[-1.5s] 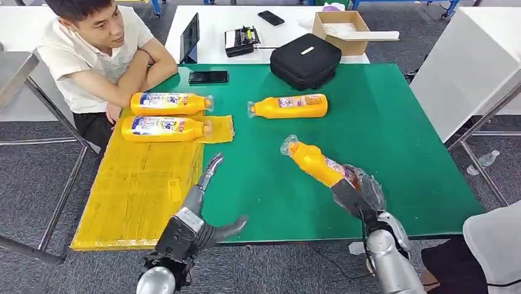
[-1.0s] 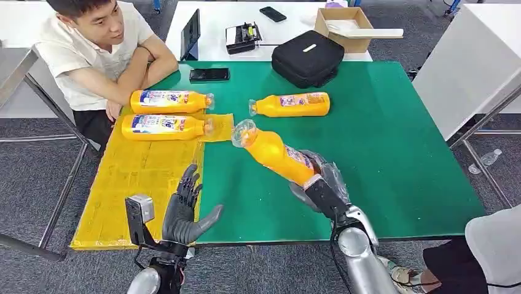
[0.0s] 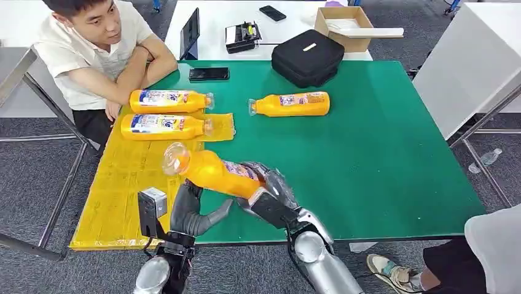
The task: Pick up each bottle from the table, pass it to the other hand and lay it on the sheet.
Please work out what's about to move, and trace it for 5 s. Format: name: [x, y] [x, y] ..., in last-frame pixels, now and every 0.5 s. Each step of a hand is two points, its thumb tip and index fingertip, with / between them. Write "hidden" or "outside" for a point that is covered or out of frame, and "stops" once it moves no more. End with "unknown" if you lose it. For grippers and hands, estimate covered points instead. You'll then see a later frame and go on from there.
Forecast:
orange bottle: [219, 175] [216, 177] [213, 178] [210, 179] [204, 172] [184, 170] [161, 174] [163, 177] stops
left robot hand: [231, 201]/[198, 166] [231, 198]/[201, 164] [231, 194]/[204, 161] [231, 190]/[208, 159] [220, 188]/[203, 150] [202, 187]/[192, 147] [186, 189]/[182, 153] [192, 191]/[189, 156] [198, 193]/[197, 158] [205, 193]/[207, 161] [221, 195]/[230, 148]
right robot hand: [239, 201]/[243, 164] [234, 206]/[238, 164] [229, 210]/[233, 164] [224, 214]/[228, 164] [235, 214]/[247, 163] [254, 204]/[275, 153] [275, 188]/[300, 140] [277, 187]/[302, 140] [280, 186]/[304, 140] [282, 187]/[307, 141] [290, 195]/[315, 151]

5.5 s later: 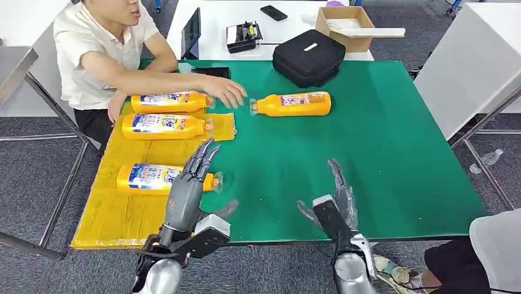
orange bottle: [166, 179] [166, 179] [166, 179] [166, 179] [156, 153] [155, 144] stops
orange bottle: [291, 105] [295, 128] [299, 152] [303, 175] [303, 176] [303, 170] [308, 163] [309, 168] [293, 171] [270, 170] [251, 168]
left robot hand: [237, 202]/[219, 146] [240, 205]/[221, 147] [243, 207]/[224, 148] [246, 210]/[226, 149] [250, 210]/[231, 150] [251, 210]/[231, 150] [252, 211]/[233, 150] [244, 204]/[218, 153] [245, 209]/[219, 161] [247, 211]/[223, 165] [247, 205]/[223, 163]
right robot hand: [299, 203]/[329, 161] [302, 200]/[329, 157] [306, 197]/[329, 154] [309, 193]/[329, 150] [308, 193]/[319, 152] [313, 187]/[319, 156] [319, 183]/[327, 155] [319, 194]/[327, 163] [304, 198]/[310, 166] [283, 197]/[289, 162] [265, 196]/[270, 160]
human hand on the left: [232, 91]/[246, 94] [227, 113]/[239, 118] [221, 135]/[232, 142] [216, 158]/[225, 166] [177, 139]/[182, 155] [152, 74]/[164, 83] [112, 30]/[121, 30] [128, 45]/[138, 49] [141, 50]/[150, 57] stops
human hand on the right: [108, 110]/[113, 123] [109, 108]/[114, 121] [109, 106]/[114, 119] [110, 104]/[115, 116] [110, 106]/[114, 118] [112, 108]/[115, 121] [110, 109]/[115, 121] [104, 101]/[104, 114] stops

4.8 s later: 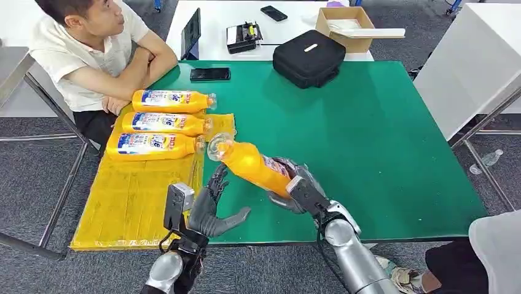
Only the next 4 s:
orange bottle: [256, 168] [243, 169] [229, 174] [225, 175] [224, 172] [223, 168] [214, 165] [177, 177] [168, 194]
left robot hand: [249, 210]/[225, 166] [244, 198]/[218, 160] [242, 189]/[215, 152] [242, 183]/[218, 146] [241, 181]/[219, 146] [241, 179]/[220, 146] [233, 181]/[217, 143] [194, 193]/[193, 155] [187, 211]/[190, 175]
right robot hand: [270, 196]/[276, 159] [257, 197]/[262, 160] [246, 203]/[251, 165] [241, 205]/[246, 167] [237, 207]/[244, 161] [234, 206]/[245, 154] [254, 191]/[276, 142] [313, 161]/[355, 119] [321, 160]/[365, 119]
second person's hand: outside outside outside outside outside outside outside [510, 116]/[504, 133] [504, 115]/[490, 130]

